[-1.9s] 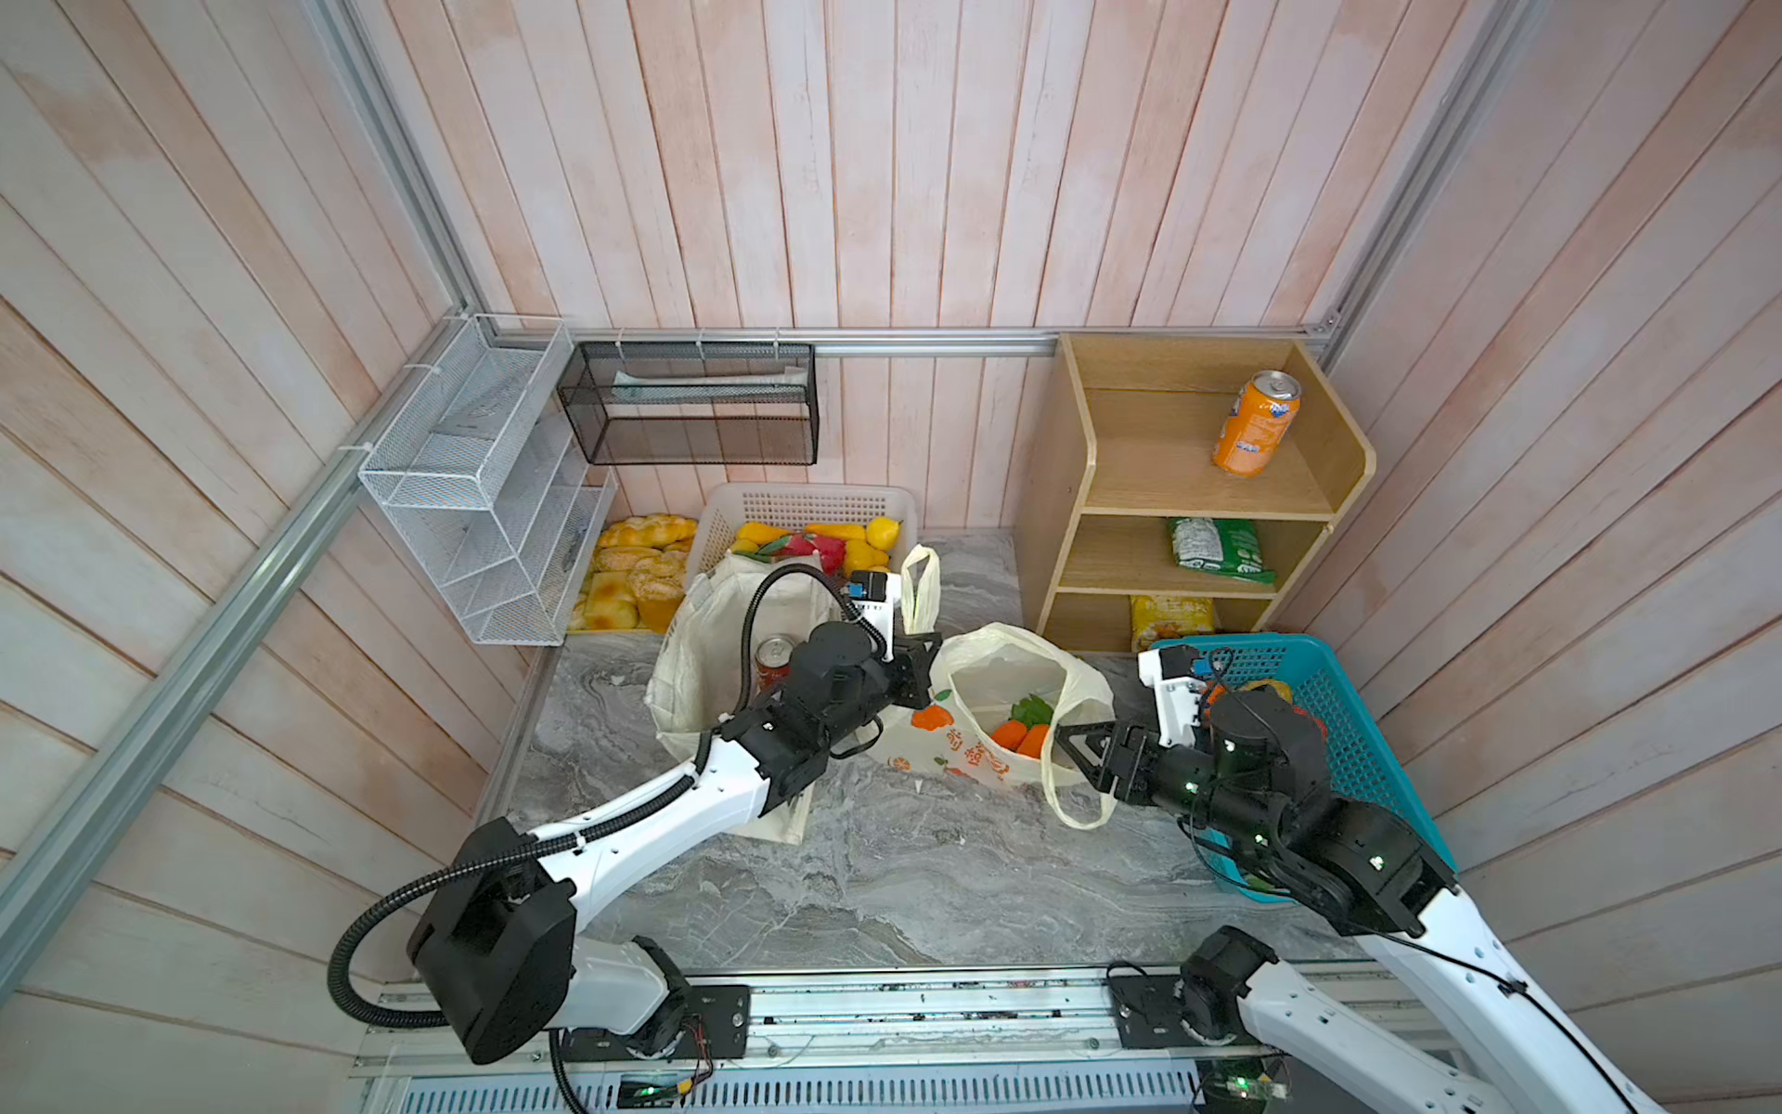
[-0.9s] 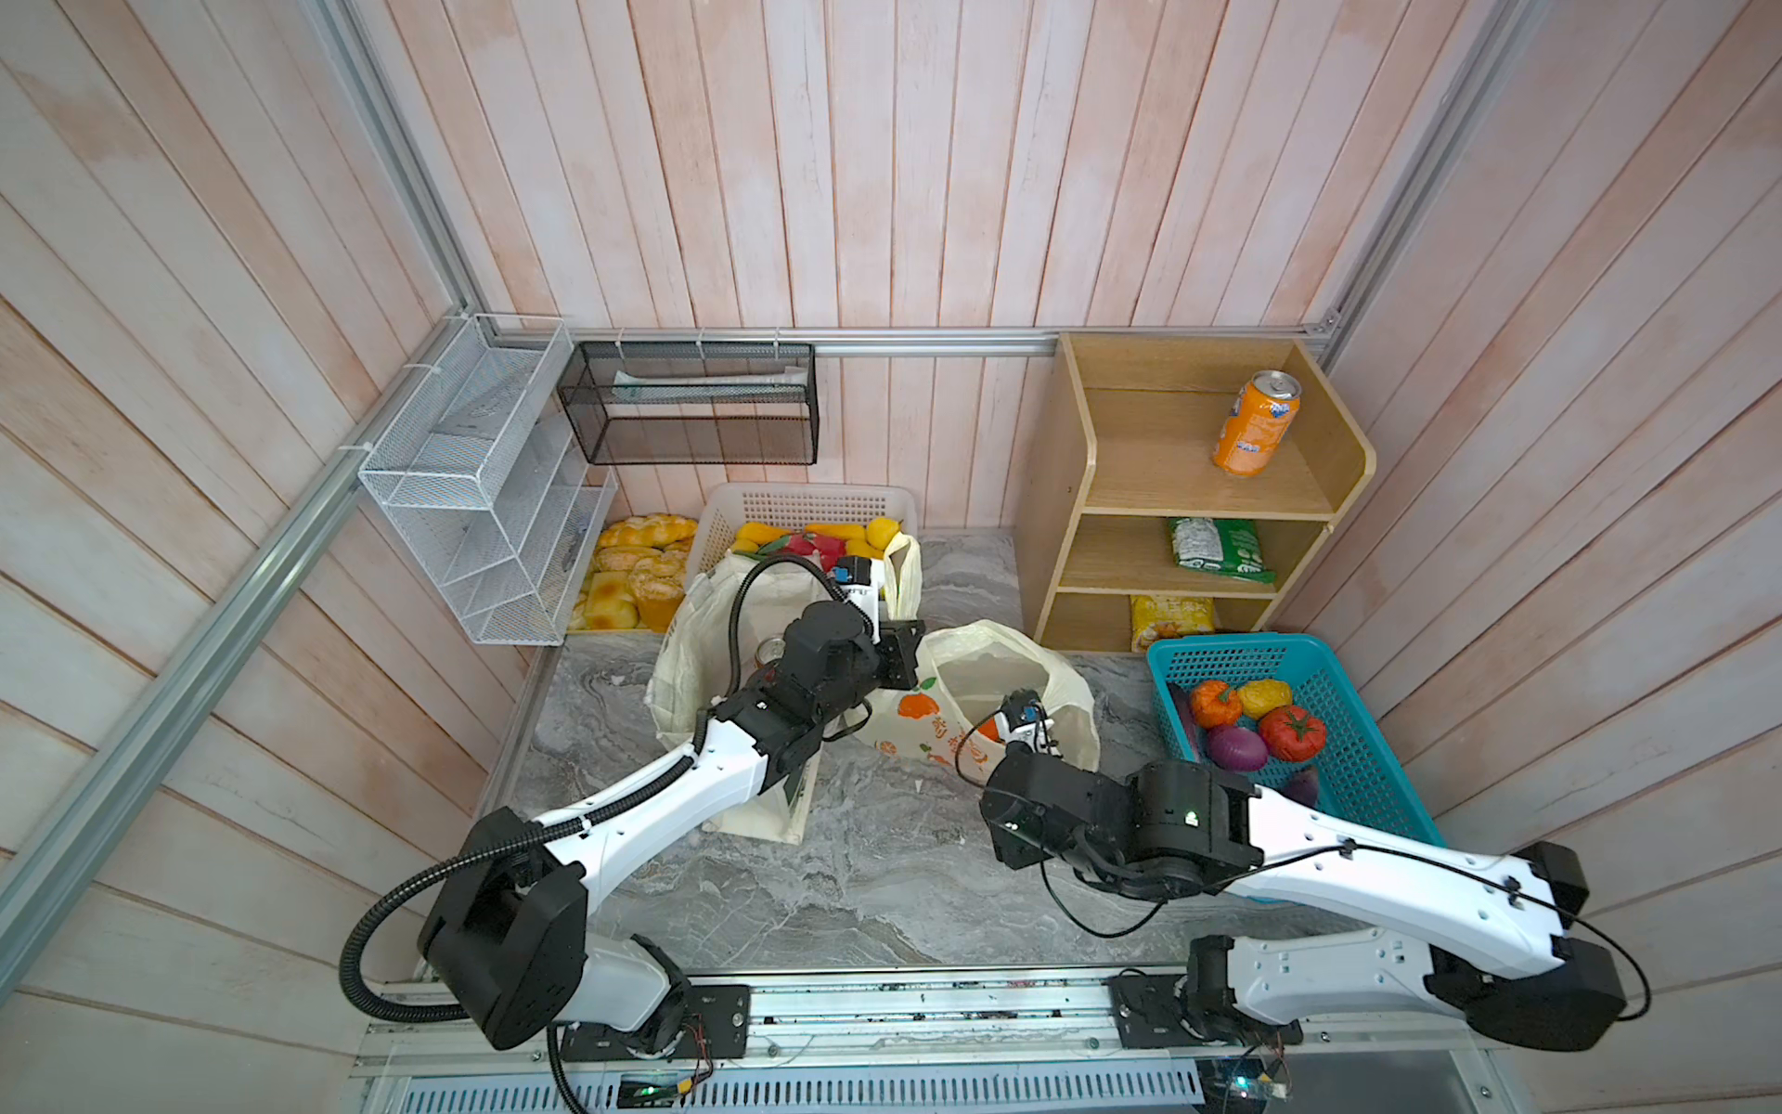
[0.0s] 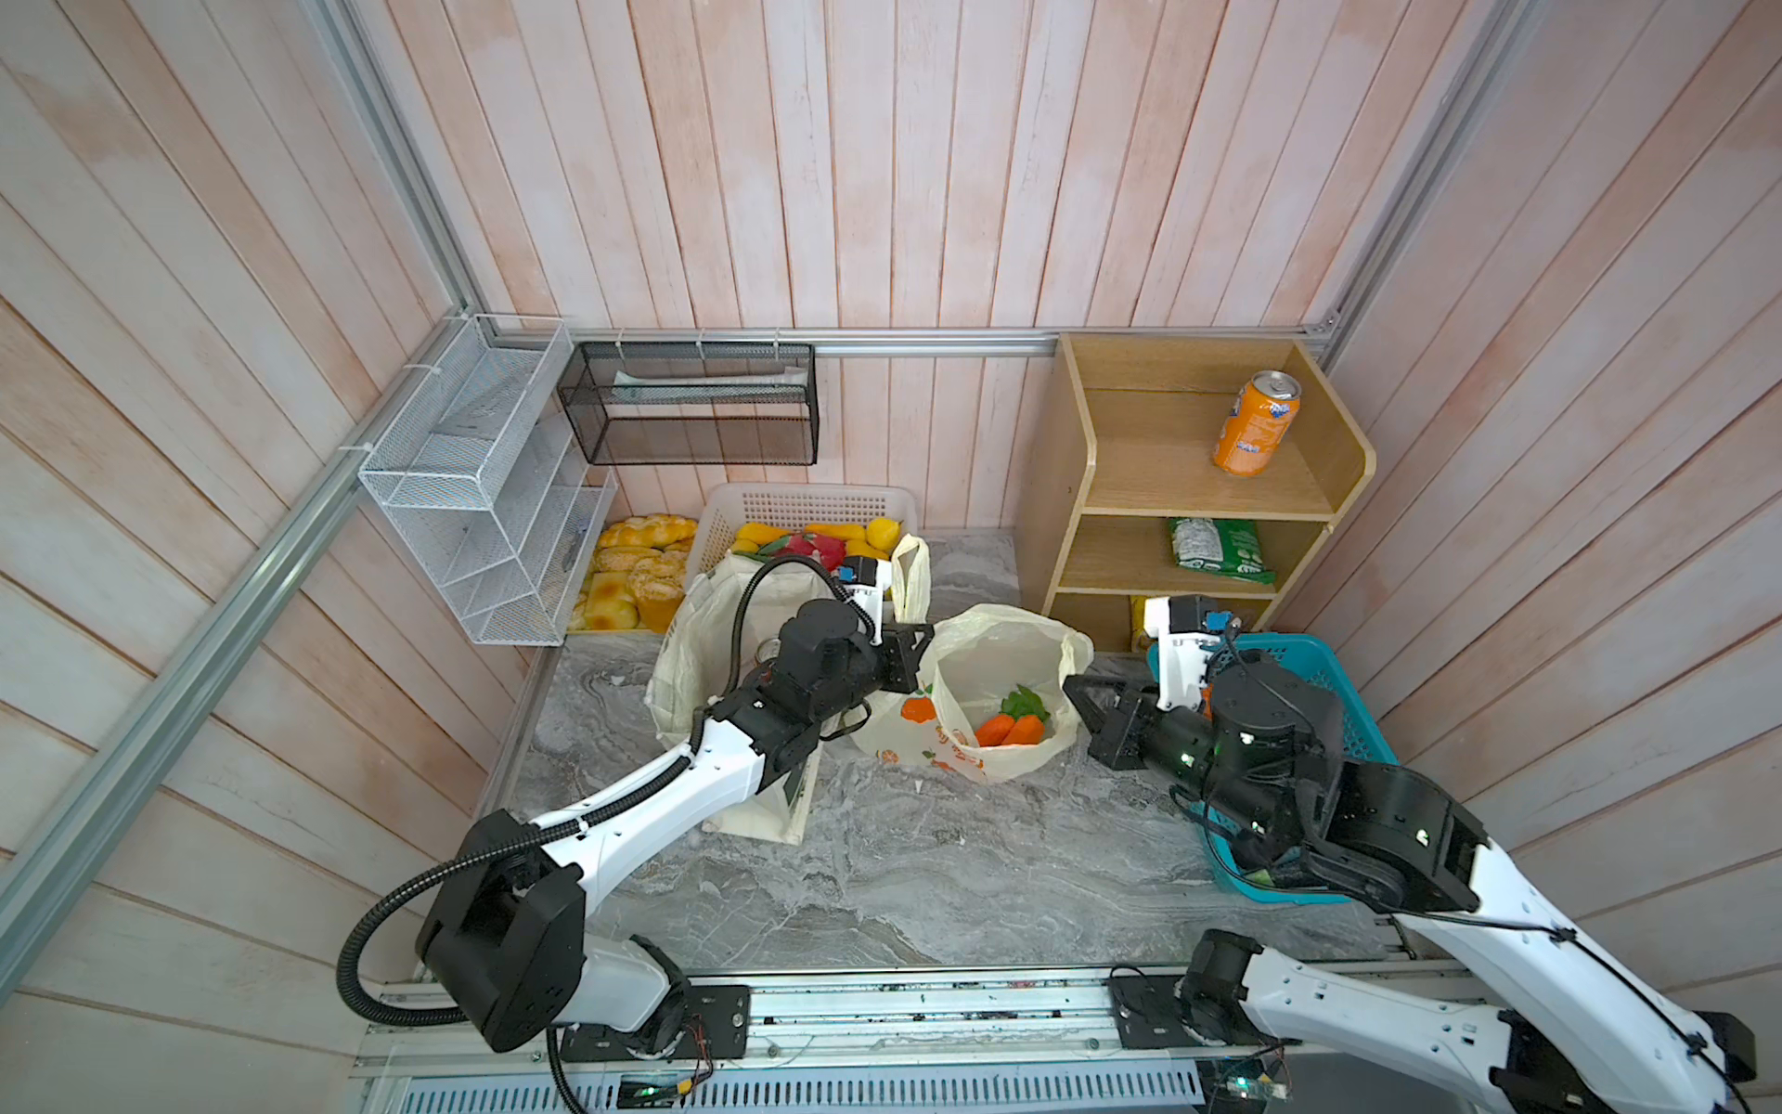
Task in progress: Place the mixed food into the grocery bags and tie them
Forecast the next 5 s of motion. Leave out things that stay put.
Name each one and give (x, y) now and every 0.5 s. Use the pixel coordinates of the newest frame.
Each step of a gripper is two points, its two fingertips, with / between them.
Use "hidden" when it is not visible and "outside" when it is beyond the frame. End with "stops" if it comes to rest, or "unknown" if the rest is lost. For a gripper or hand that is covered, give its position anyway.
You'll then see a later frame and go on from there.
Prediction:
cream plastic bag with orange print: (977, 691) (1017, 735) (1024, 734) (1030, 732) (1025, 730) (1020, 725) (1017, 719) stops
robot's left gripper: (932, 631)/(932, 631) (967, 644)/(967, 644) (973, 675)/(973, 675) stops
robot's right gripper: (1066, 680)/(1068, 680) (1078, 570)/(1080, 571) (1114, 621)/(1115, 623) (1130, 574)/(1132, 576) (1118, 582)/(1153, 593) (1118, 673)/(1156, 682) (1099, 689)/(1143, 702) (1100, 619)/(1158, 628) (1081, 597)/(1133, 602) (1068, 586)/(1112, 595) (1088, 602)/(1090, 603)

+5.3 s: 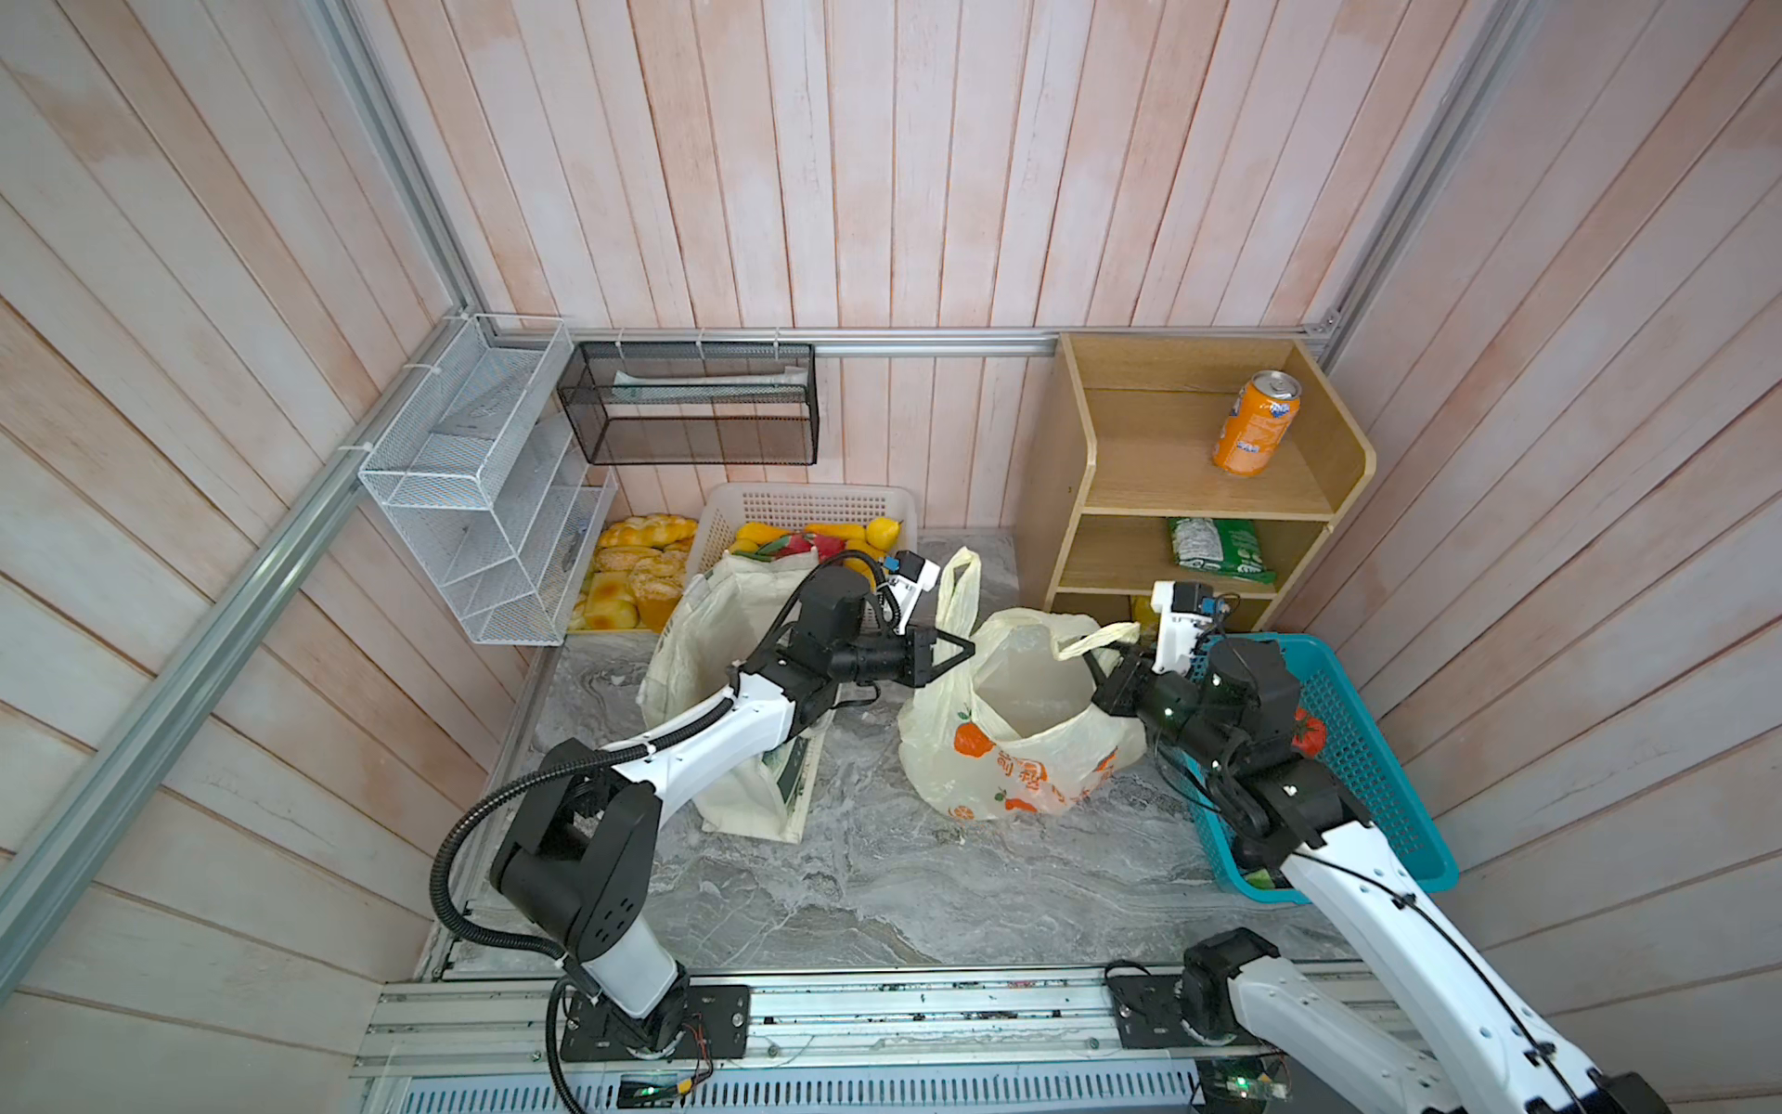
cream plastic bag with orange print: (1013, 710) (988, 706) (977, 703) (986, 706) (1000, 713) (986, 693) (963, 696) (958, 691) (953, 681) (955, 672) (955, 661)
orange carrots with green tops: hidden hidden hidden hidden hidden (1025, 738) (1008, 730) (1005, 730) (996, 717) (991, 713) hidden
robot's left gripper: (973, 650)/(973, 650) (978, 645)/(978, 645) (974, 649)/(974, 649) (976, 641)/(976, 641) (985, 659)/(985, 659) (980, 644)/(980, 644) (973, 661)/(973, 661) (949, 646)/(949, 646) (937, 623)/(937, 623) stops
robot's right gripper: (1082, 641)/(1084, 641) (1045, 687)/(1090, 694) (1033, 645)/(1077, 643) (1054, 638)/(1055, 639) (1078, 633)/(1080, 634) (1048, 601)/(1051, 601) (1036, 642)/(1047, 639) (1053, 649)/(1105, 637) (1057, 692)/(1117, 682) (1029, 732)/(1090, 720) (1011, 669)/(1078, 655)

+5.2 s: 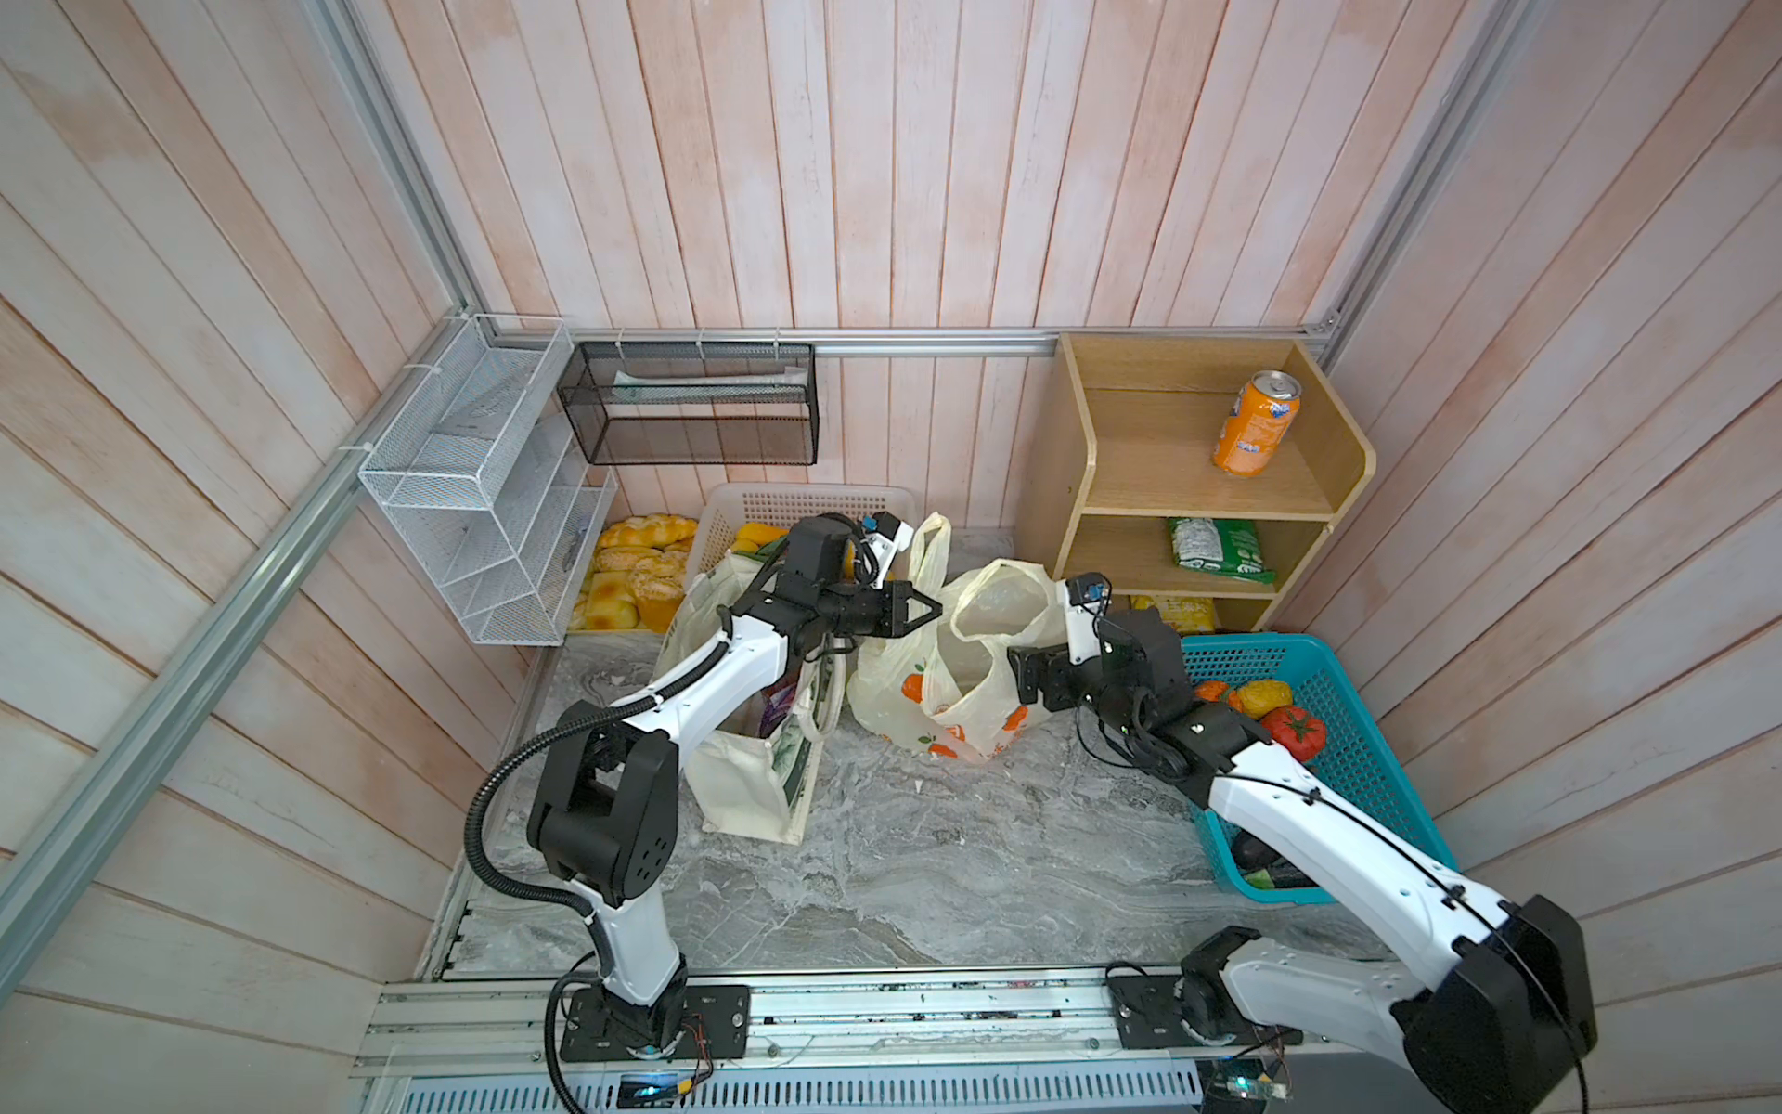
cream plastic bag with orange print: (955, 657) (959, 670) (963, 688) (967, 698) (968, 693) (972, 687) (978, 681) (983, 677) (985, 682) stops
robot's left gripper: (941, 610)/(941, 610) (944, 613)/(944, 613) (949, 637)/(949, 637) (958, 628)/(958, 628) (959, 624)/(959, 624) (960, 624)/(960, 624) (964, 624)/(964, 624) (976, 630)/(976, 630) stops
robot's right gripper: (1009, 651)/(1075, 637) (1005, 634)/(1007, 633) (1044, 667)/(1046, 666) (1028, 720)/(1086, 716) (1013, 717)/(1086, 703) (1027, 671)/(1107, 652) (1057, 621)/(1130, 602) (1032, 604)/(1090, 581) (1031, 583)/(1085, 558) (1030, 611)/(1090, 586) (1055, 661)/(1111, 652)

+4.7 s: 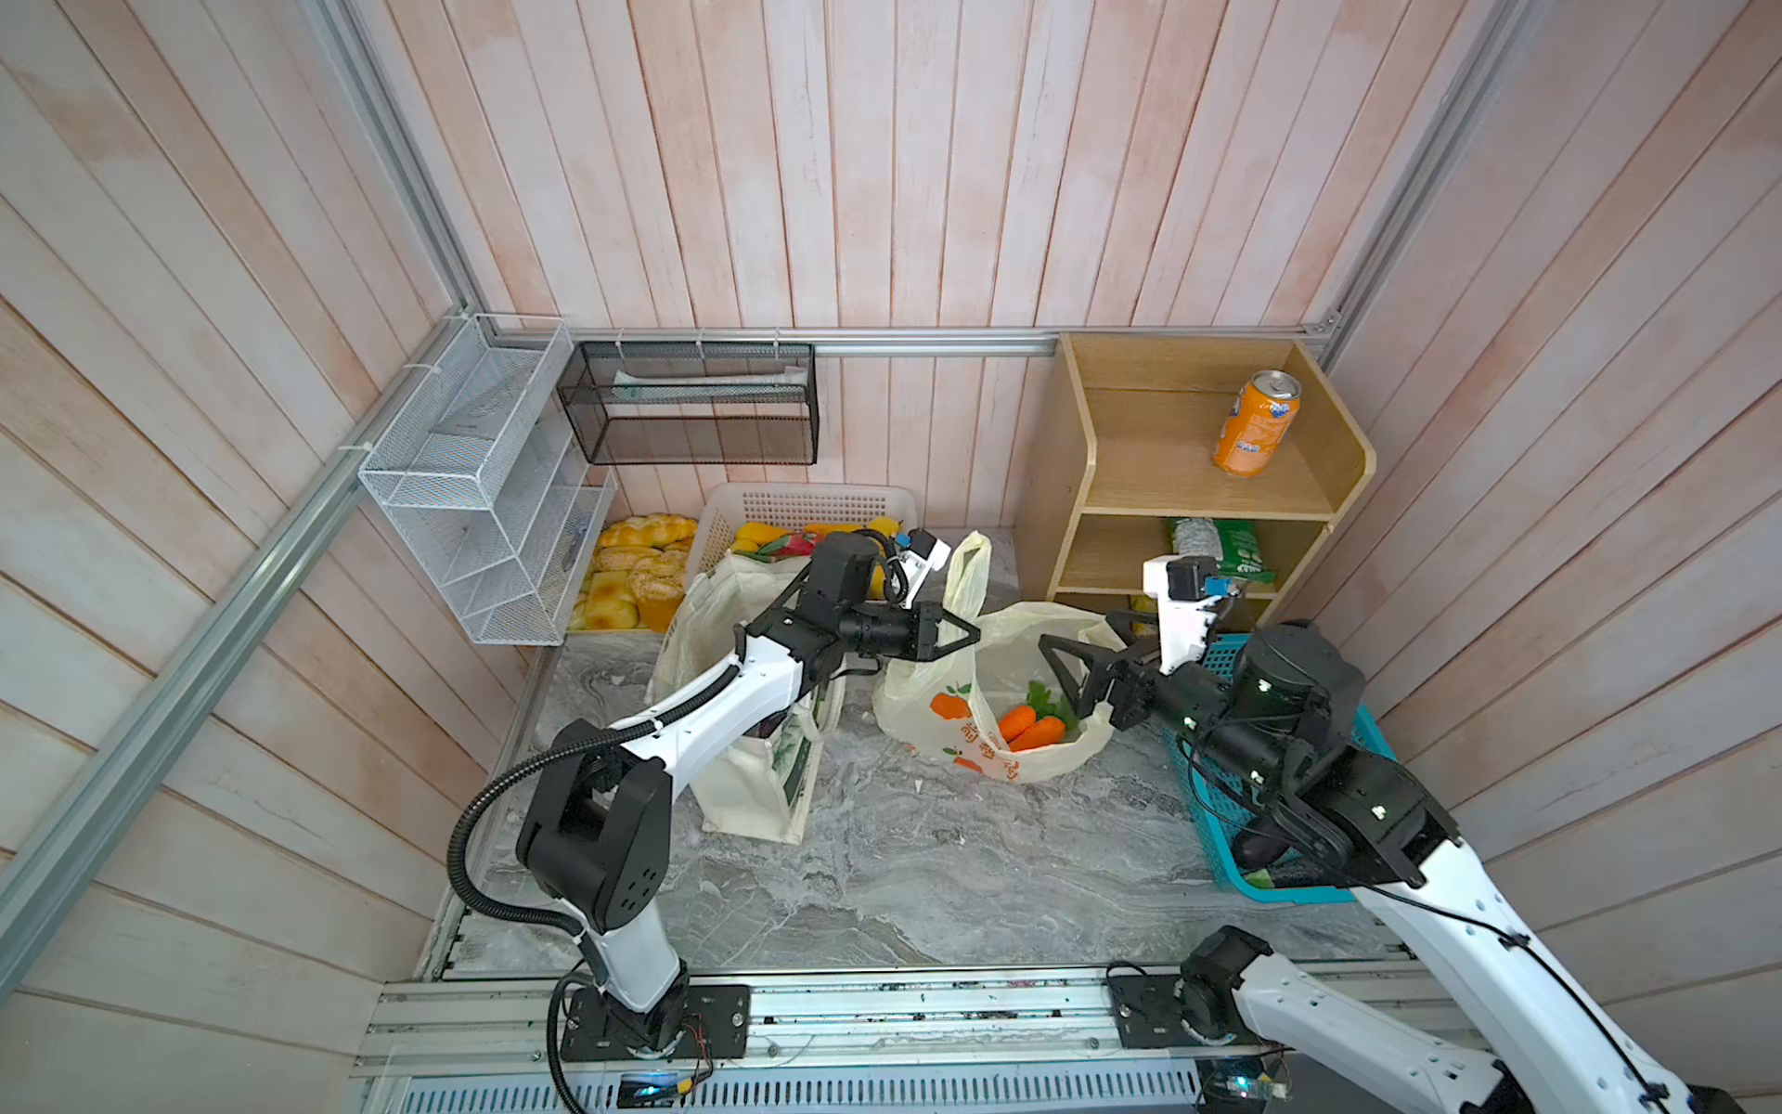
orange carrots with green tops: (1033, 724) (1033, 724) (1033, 721) hidden (1008, 741) (999, 743) (998, 738) (997, 734) (997, 730) (998, 723) (1000, 714)
robot's right gripper: (1043, 639)/(1107, 615) (1055, 679)/(1105, 673) (1062, 680)/(1064, 680) (1026, 648)/(1029, 647) (998, 652)/(1000, 650) (985, 654)/(987, 653) (975, 658)/(1027, 632) (1057, 664)/(1119, 635) (1035, 749)/(1096, 733) (1041, 699)/(1114, 690) (1021, 654)/(1086, 632)

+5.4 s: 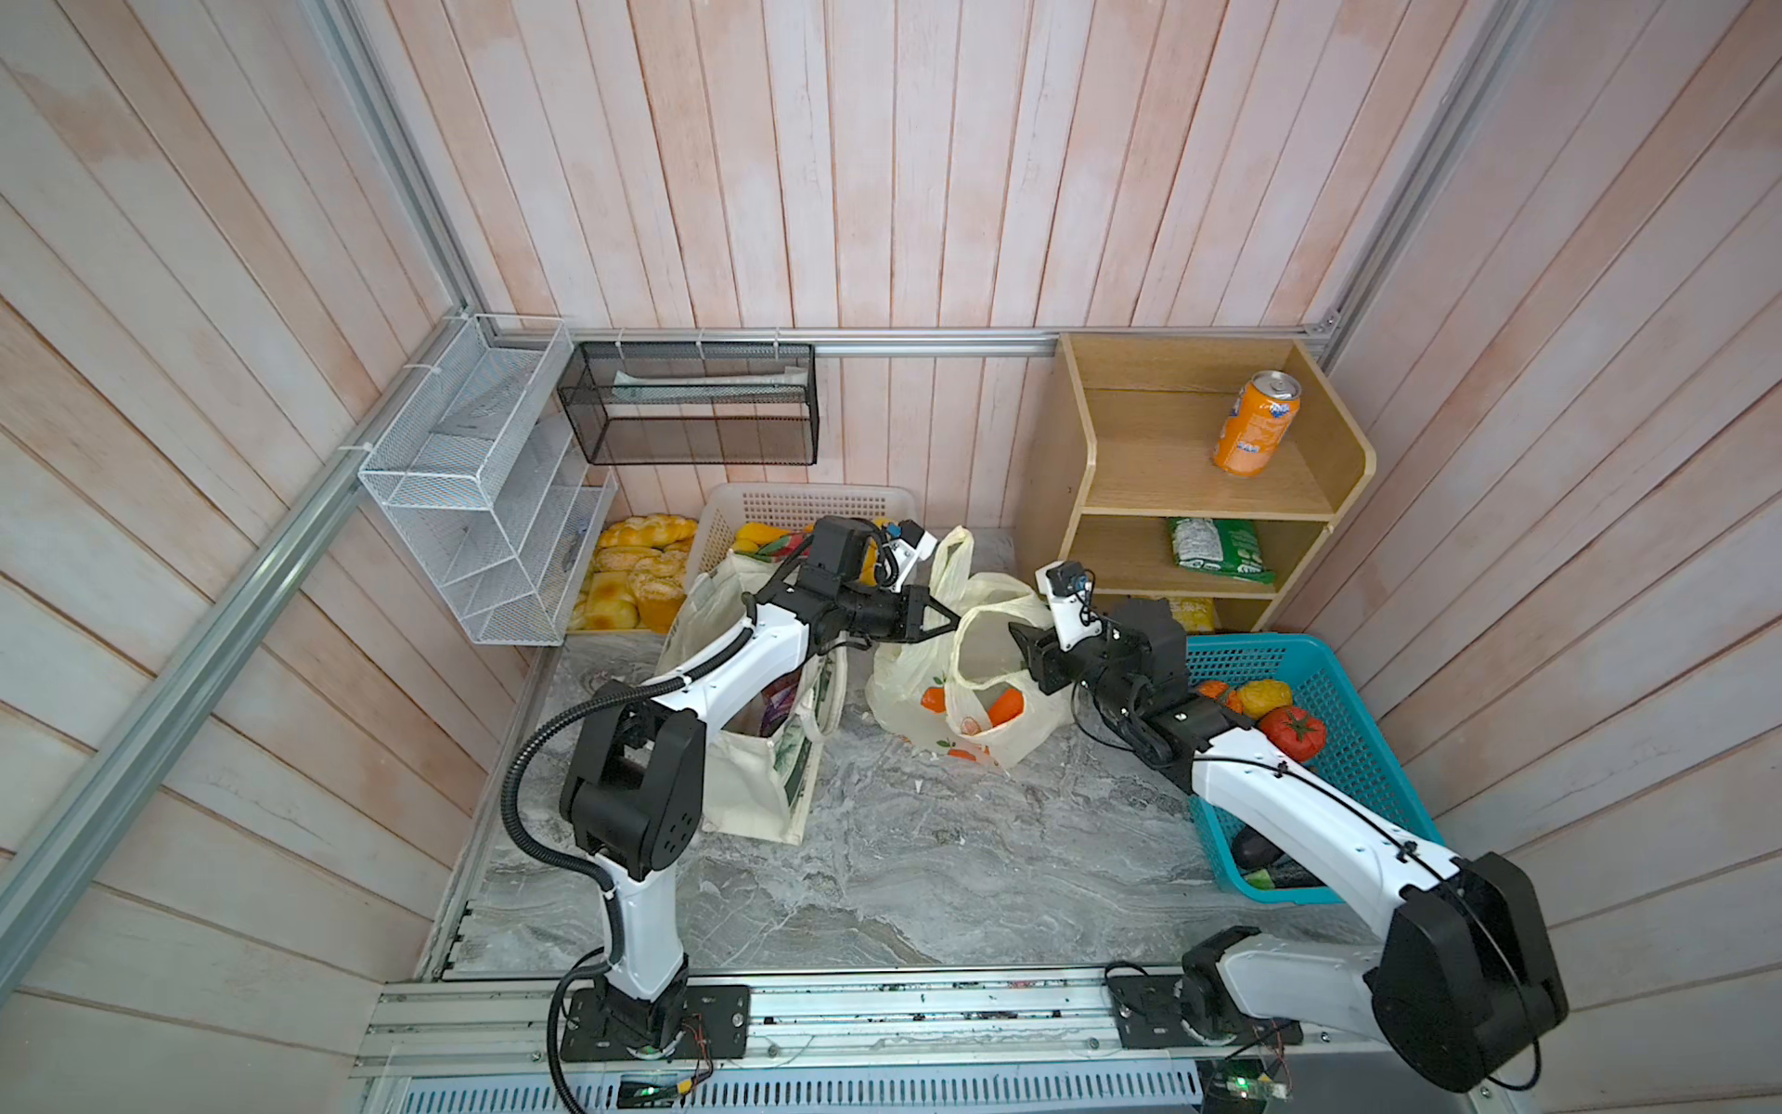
cream plastic bag with orange print: (972, 666) (993, 683) (998, 694) (981, 696) (975, 696) (978, 693) (982, 686) (983, 678) (980, 680) (978, 699) (975, 712)
orange carrots with green tops: (1002, 707) hidden hidden (1002, 744) hidden hidden hidden hidden hidden hidden hidden
robot's left gripper: (960, 624)/(960, 624) (960, 623)/(960, 623) (961, 625)/(961, 625) (958, 624)/(958, 624) (959, 621)/(959, 621) (959, 620)/(959, 620) (960, 621)/(960, 621) (965, 623)/(965, 623) (974, 626)/(974, 626) (978, 644)/(978, 644) (969, 670)/(979, 675)
robot's right gripper: (1009, 626)/(1039, 611) (1051, 625)/(1054, 625) (1042, 669)/(1066, 676) (1074, 668)/(1121, 667) (1031, 736)/(1088, 715) (1025, 722)/(1101, 705) (1045, 669)/(1119, 655) (1036, 640)/(1091, 623) (1033, 626)/(1036, 625) (1020, 650)/(1023, 649) (1016, 663)/(1018, 662)

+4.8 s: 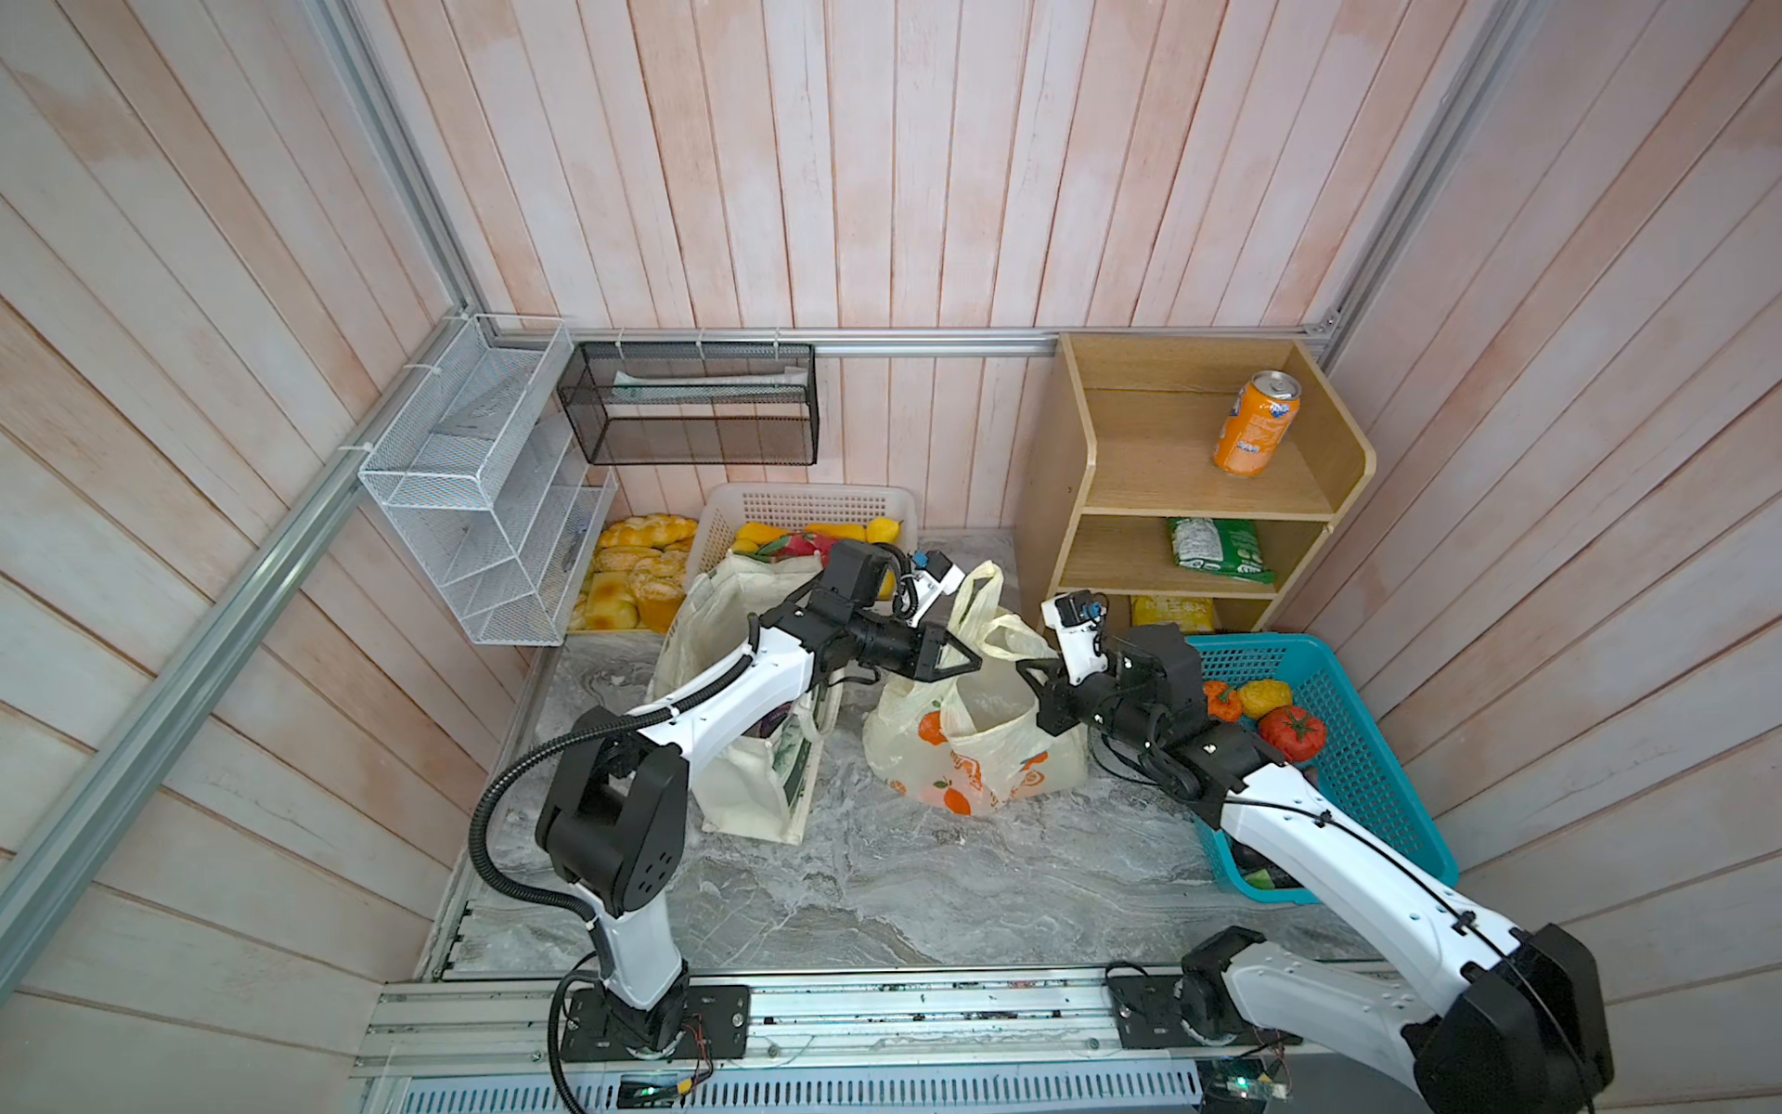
cream plastic bag with orange print: (977, 710) (970, 715) (963, 720) (965, 721) (968, 719) (969, 717) (969, 714) (960, 709) (937, 698) stops
robot's left gripper: (976, 663)/(980, 665) (967, 667)/(980, 676) (969, 668)/(984, 680) (978, 663)/(978, 663) (970, 664)/(970, 664) (970, 661)/(970, 661) (971, 661)/(971, 661) (950, 630)/(950, 630) (950, 647)/(950, 647) (930, 654)/(940, 656) (920, 676)/(928, 678)
robot's right gripper: (1017, 665)/(1019, 663) (994, 683)/(996, 682) (986, 694)/(988, 692) (999, 691)/(1001, 690) (1014, 698)/(1045, 685) (1010, 624)/(1042, 610) (964, 591)/(983, 587) (977, 627)/(978, 627) (957, 680)/(959, 679) stops

